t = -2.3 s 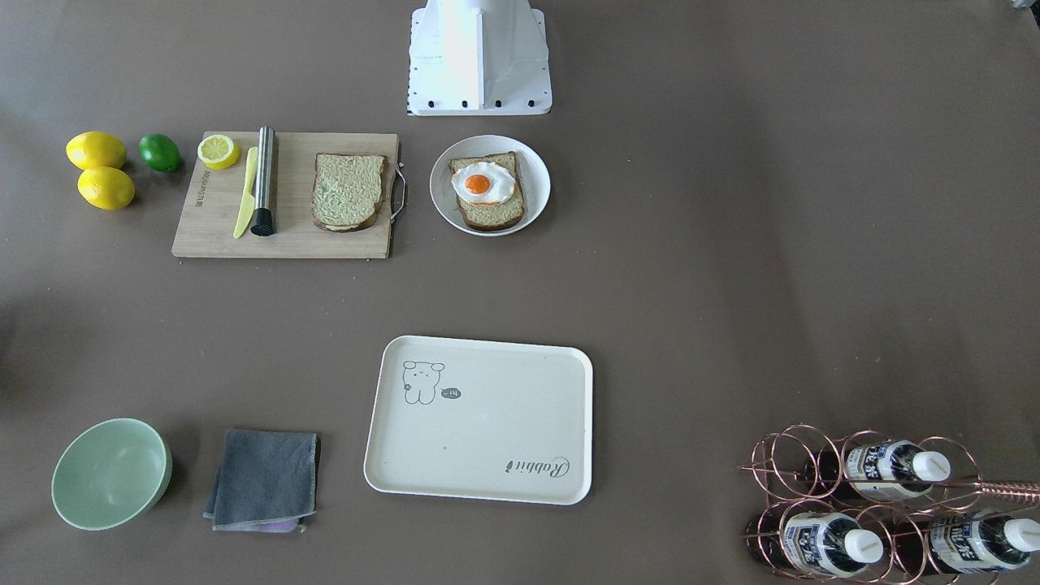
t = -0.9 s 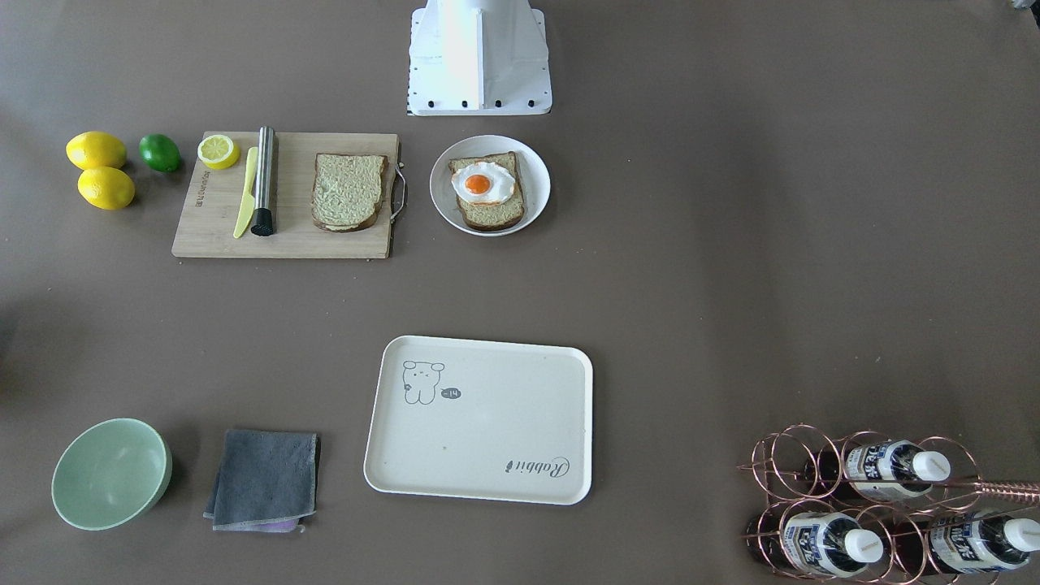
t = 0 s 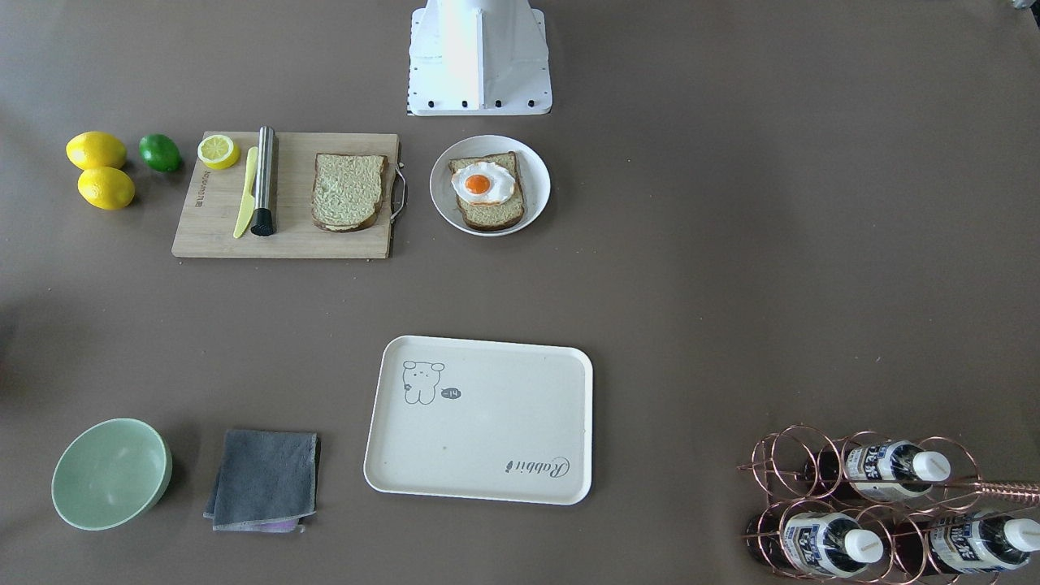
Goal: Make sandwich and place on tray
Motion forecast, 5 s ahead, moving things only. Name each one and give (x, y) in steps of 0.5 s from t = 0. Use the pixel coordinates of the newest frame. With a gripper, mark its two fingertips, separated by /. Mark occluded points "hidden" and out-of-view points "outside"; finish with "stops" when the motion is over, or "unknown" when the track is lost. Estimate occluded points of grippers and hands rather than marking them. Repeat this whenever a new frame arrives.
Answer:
robot's left gripper: outside outside/(1003, 273) (950, 306)/(884, 276) (798, 260)/(741, 238) (690, 240)/(636, 218) (671, 233)/(618, 210) (666, 230)/(613, 207) stops
robot's right gripper: outside outside outside (62, 227)/(0, 235) (210, 201)/(156, 200) (294, 174)/(245, 176) (323, 163)/(277, 167) (330, 171)/(290, 175) (331, 169)/(297, 173) (335, 165)/(301, 168) (336, 164)/(309, 167)

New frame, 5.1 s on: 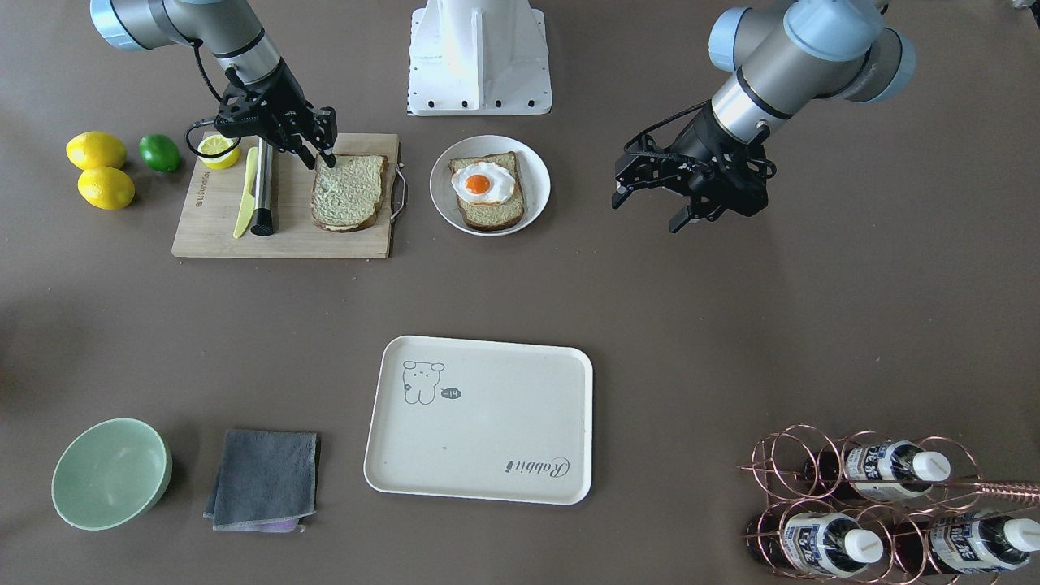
plain bread slice: (348, 192) (352, 183) (356, 175) (375, 168) (430, 166) (465, 166) (475, 170) (485, 173) stops
robot's right gripper: (332, 166)/(315, 167) (326, 164)/(324, 164) (326, 147)/(325, 147) (348, 125)/(347, 125) (407, 124)/(406, 124) (452, 132)/(451, 132) (469, 140)/(468, 141) (464, 146)/(464, 146) (454, 153)/(453, 153) (445, 157)/(444, 158) (453, 153)/(437, 163)

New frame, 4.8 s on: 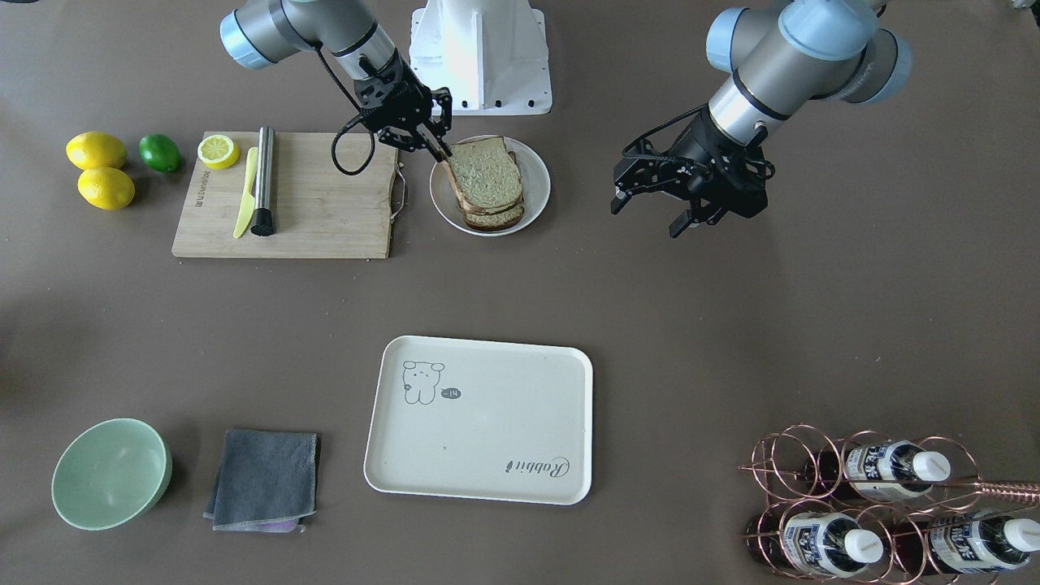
plain bread slice: (483, 174) (482, 174) (481, 174) (481, 174) (481, 174) (481, 174) (481, 174) (480, 174) (478, 180) (477, 187) (476, 196)
round white plate: (489, 185) (489, 185) (489, 185) (489, 185) (489, 185) (489, 185) (489, 185) (488, 185) (486, 193) (483, 204) (481, 216)
bread slice with fried egg: (488, 190) (488, 190) (488, 190) (488, 190) (488, 190) (488, 190) (487, 190) (486, 190) (484, 198) (482, 209) (479, 221)
robot's left gripper: (663, 237)/(608, 215) (660, 235)/(605, 213) (637, 225)/(584, 204) (605, 207)/(555, 188) (590, 196)/(542, 181) (579, 192)/(534, 180) (564, 186)/(527, 176) (548, 187)/(524, 180) (538, 190)/(524, 186) (535, 195)/(534, 194) (538, 224)/(536, 223)
robot's right gripper: (447, 156)/(442, 159) (450, 154)/(409, 176) (349, 227)/(296, 241) (181, 279)/(115, 289) outside outside outside stops

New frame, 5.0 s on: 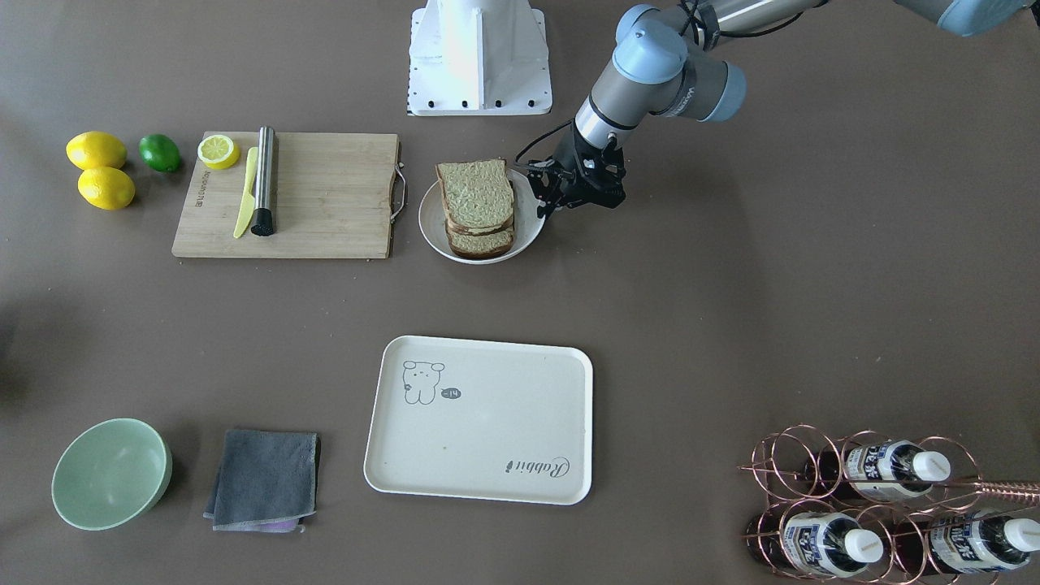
plain bread slice: (476, 195) (473, 264) (469, 332) (467, 384) (468, 391) (469, 398) stops
round white plate: (481, 215) (479, 286) (476, 357) (475, 409) (475, 412) stops
bread slice with fried egg: (479, 219) (476, 290) (472, 362) (470, 414) (471, 418) stops
robot's left gripper: (538, 222)/(536, 222) (534, 281)/(532, 280) (536, 355)/(534, 355) (544, 413)/(542, 413) (542, 418)/(540, 417) (561, 416)/(519, 404) (596, 370)/(546, 353) (679, 313)/(622, 292) (874, 287)/(806, 261) outside/(988, 235) outside/(1035, 209)

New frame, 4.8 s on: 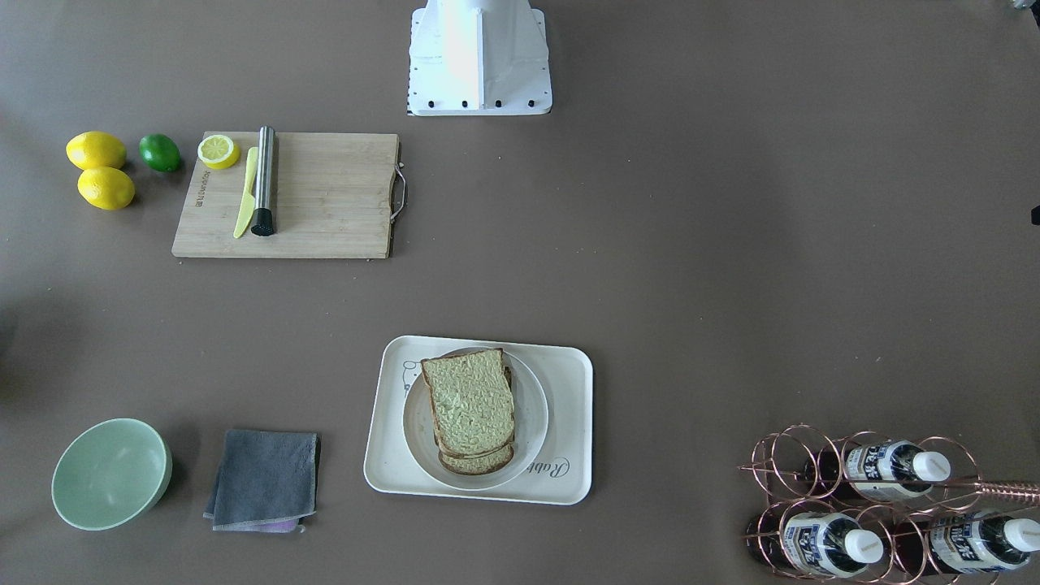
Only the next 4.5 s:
robot's left gripper: outside/(1030, 219) outside stops

